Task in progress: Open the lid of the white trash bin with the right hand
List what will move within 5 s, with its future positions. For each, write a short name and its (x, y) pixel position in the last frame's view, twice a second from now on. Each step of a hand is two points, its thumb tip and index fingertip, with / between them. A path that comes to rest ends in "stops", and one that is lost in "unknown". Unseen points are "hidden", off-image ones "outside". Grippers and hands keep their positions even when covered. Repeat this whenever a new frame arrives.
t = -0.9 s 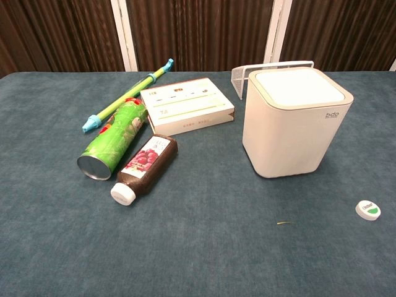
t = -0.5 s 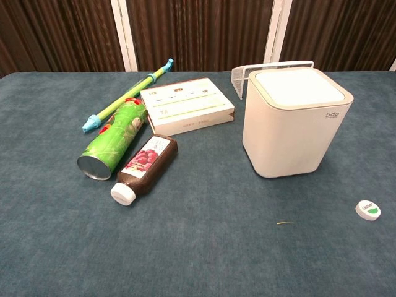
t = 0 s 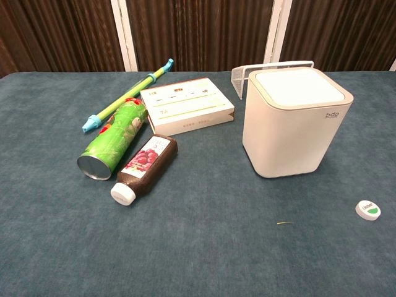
white trash bin: (293, 121) (292, 121) (285, 119) stops
white trash bin lid: (299, 87) (297, 87) (289, 85) (287, 82) (284, 64) (282, 54) stops
right robot hand: outside outside (342, 133)/(304, 93) (341, 135)/(303, 94) outside outside (395, 204)/(356, 166) (376, 210)/(353, 186) (385, 222)/(354, 192) (381, 222)/(353, 195) (381, 222)/(359, 201)

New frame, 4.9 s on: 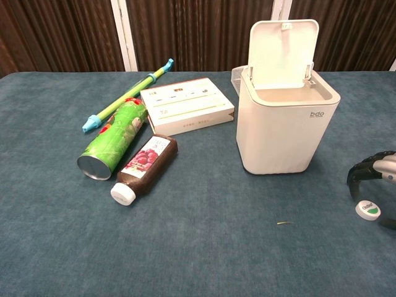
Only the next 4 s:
white and green bottle cap: (368, 210) (373, 212) (384, 184) (393, 119) (354, 81) (321, 74) hidden hidden hidden
right robot hand: (381, 222)/(357, 200) (383, 222)/(365, 204) (391, 193)/(377, 174) outside (341, 90)/(331, 66) (326, 85)/(316, 62) (347, 96)/(322, 41) outside outside

